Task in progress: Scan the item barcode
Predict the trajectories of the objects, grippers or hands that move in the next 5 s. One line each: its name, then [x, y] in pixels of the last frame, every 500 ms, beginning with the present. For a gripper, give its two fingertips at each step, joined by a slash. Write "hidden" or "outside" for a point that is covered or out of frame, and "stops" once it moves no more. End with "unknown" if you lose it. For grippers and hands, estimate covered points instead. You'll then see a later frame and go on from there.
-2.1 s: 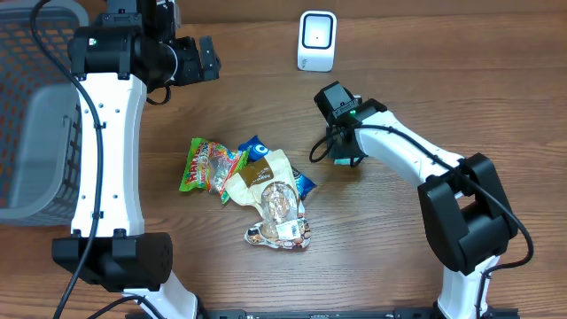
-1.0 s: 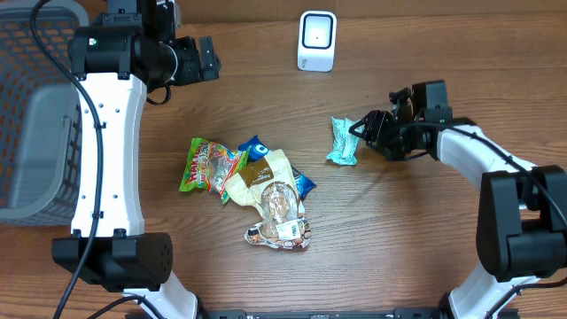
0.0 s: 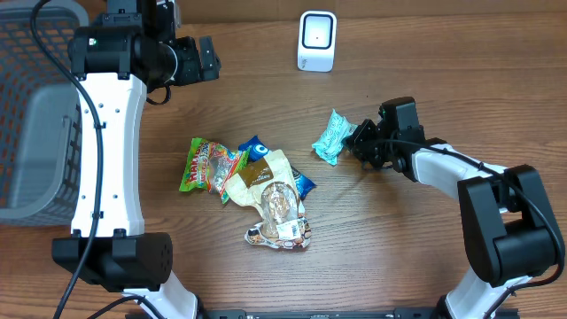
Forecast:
teal snack packet: [335, 137] [342, 140] [363, 144] [358, 140] [356, 139] [361, 136] [361, 143] [310, 113] [324, 141] [332, 143] [333, 143]
robot's right gripper: [344, 143]/[344, 143] [351, 139]/[351, 139] [353, 132]/[354, 132] [343, 147]/[366, 137] [343, 153]/[363, 139] [357, 149]/[371, 139] [370, 146]/[370, 146] [309, 109]/[309, 109] [327, 140]/[334, 142] [344, 133]/[364, 133] [319, 134]/[344, 138]

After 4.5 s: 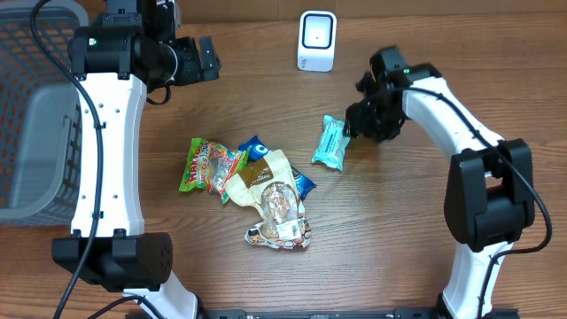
teal snack packet: [332, 143] [333, 143] [333, 141] [320, 103] [323, 36] [319, 38] [318, 29] [317, 22] [314, 29] [311, 36] [318, 29]
robot's right gripper: [344, 133]/[364, 133] [319, 134]/[344, 138] [330, 139]/[341, 142] [324, 113]/[327, 113] [326, 30]/[329, 30] [321, 52]/[324, 52] [320, 38]/[323, 38] [317, 28]/[320, 27] [319, 40]/[322, 40] [321, 47]/[324, 46] [313, 36]/[316, 36]

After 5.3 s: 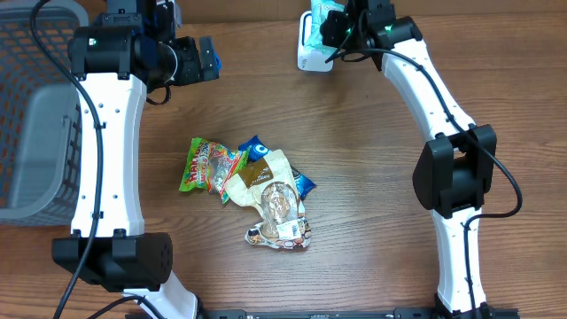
teal snack packet: [323, 23] [315, 14] hidden [377, 62] [483, 105] [477, 158] [475, 165] stops
beige and brown snack pouch: [272, 199] [272, 199] [272, 199] [272, 199] [272, 199] [272, 199] [272, 199] [272, 199] [272, 199] [265, 203] [255, 208]
robot's right gripper: [323, 30]/[326, 30] [304, 38]/[306, 37] [339, 46]/[342, 46] [381, 50]/[384, 50] [501, 112]/[504, 114] [471, 151]/[489, 163] [397, 121]/[422, 127] [307, 171]/[336, 166] [293, 205]/[312, 205] [281, 208]/[299, 213] [272, 210]/[290, 216]

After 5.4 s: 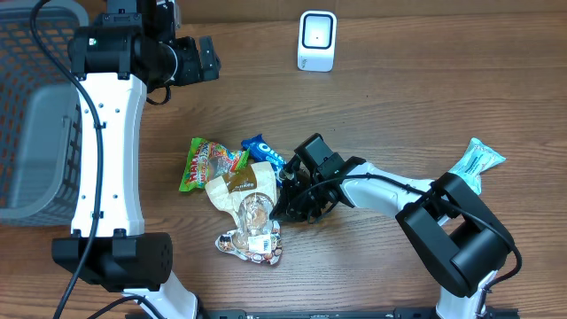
beige and brown snack pouch: [248, 212] [287, 180] [322, 174] [337, 185] [341, 187] [345, 188] [353, 185] [357, 184] [356, 183] [354, 180] [356, 172]
robot's right gripper: [272, 220]/[272, 220] [301, 186]/[301, 186] [346, 182]/[346, 182] [345, 187]/[366, 189] [324, 183]/[349, 180] [330, 196]/[351, 193] [344, 184]/[369, 190] [341, 154]/[372, 142] [330, 147]/[348, 122] [341, 145]/[343, 141] [381, 141]/[381, 141]

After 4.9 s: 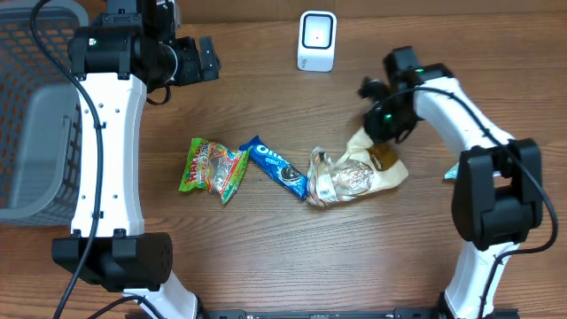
beige and brown snack pouch: [356, 172] [354, 171] [358, 176] [362, 181] [363, 182] [352, 160] [337, 116] [338, 82] [340, 41] [342, 26] [343, 33]
robot's right gripper: [371, 137]/[371, 137] [370, 147]/[396, 150] [343, 134]/[375, 112] [344, 176]/[366, 152] [351, 182]/[373, 171] [351, 169]/[351, 169] [333, 94]/[333, 94] [336, 85]/[336, 85] [333, 39]/[333, 39] [355, 26]/[355, 26] [347, 31]/[347, 31]

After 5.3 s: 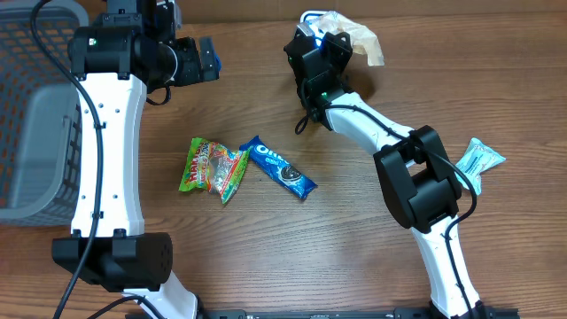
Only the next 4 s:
beige and brown snack pouch: [344, 37] [350, 25] [334, 31] [309, 66] [378, 89] [481, 104] [498, 145] [506, 145] [508, 144]
robot's right gripper: [347, 37]/[347, 37] [353, 11]/[353, 11] [340, 27]/[340, 27] [319, 59]/[319, 59] [347, 78]/[347, 78] [509, 105]/[509, 105] [501, 141]/[511, 153] [402, 106]/[429, 108] [328, 137]/[356, 121]

